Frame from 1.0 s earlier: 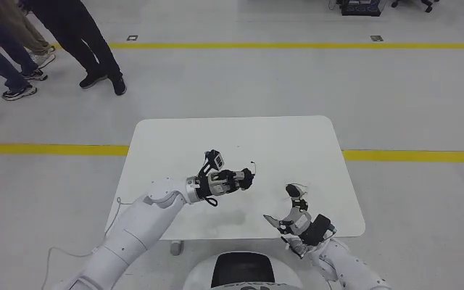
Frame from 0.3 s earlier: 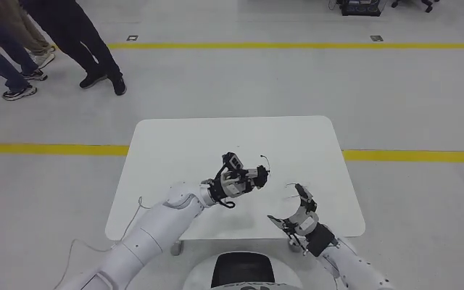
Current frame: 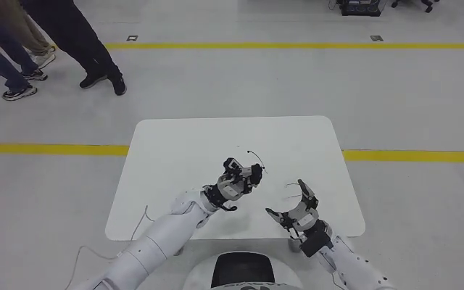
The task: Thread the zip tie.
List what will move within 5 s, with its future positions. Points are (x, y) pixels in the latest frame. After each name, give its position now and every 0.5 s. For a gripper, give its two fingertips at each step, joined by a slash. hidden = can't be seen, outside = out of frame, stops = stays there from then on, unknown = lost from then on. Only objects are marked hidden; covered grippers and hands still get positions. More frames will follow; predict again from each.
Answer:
black zip tie: (260, 160) (262, 165) (261, 166) (260, 169) (260, 170) (260, 170) (259, 170) (260, 171) (262, 174) stops
robot's right gripper: (264, 212)/(303, 179) (262, 208)/(303, 175) (260, 201)/(301, 168) (258, 193)/(295, 160) (261, 185)/(279, 167) (262, 182)/(272, 171) (262, 181)/(268, 175) (265, 178)/(265, 178) (266, 180)/(267, 179) stops

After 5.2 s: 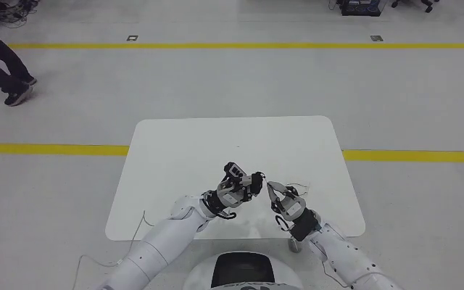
black zip tie: (263, 178) (263, 179) (262, 181) (262, 182) (261, 183) (261, 183) (261, 183) (262, 183) (260, 171) stops
black cable bundle: (256, 183) (256, 183) (256, 183) (256, 183) (256, 183) (256, 183) (256, 184) (257, 184) (254, 174) stops
robot's left gripper: (262, 178)/(262, 177) (262, 178)/(262, 177) (262, 178)/(262, 177) (262, 178)/(262, 177) (262, 178)/(262, 177) (262, 178)/(262, 177) (262, 178)/(262, 177) (263, 178)/(262, 177) (260, 168)/(260, 168) stops
robot's right gripper: (266, 183)/(267, 183) (264, 185)/(264, 185) (261, 187)/(261, 187) (258, 190)/(258, 189) (256, 192)/(257, 192) (259, 193)/(259, 193) (255, 206)/(281, 178) (270, 203)/(301, 169) (270, 199)/(301, 166) stops

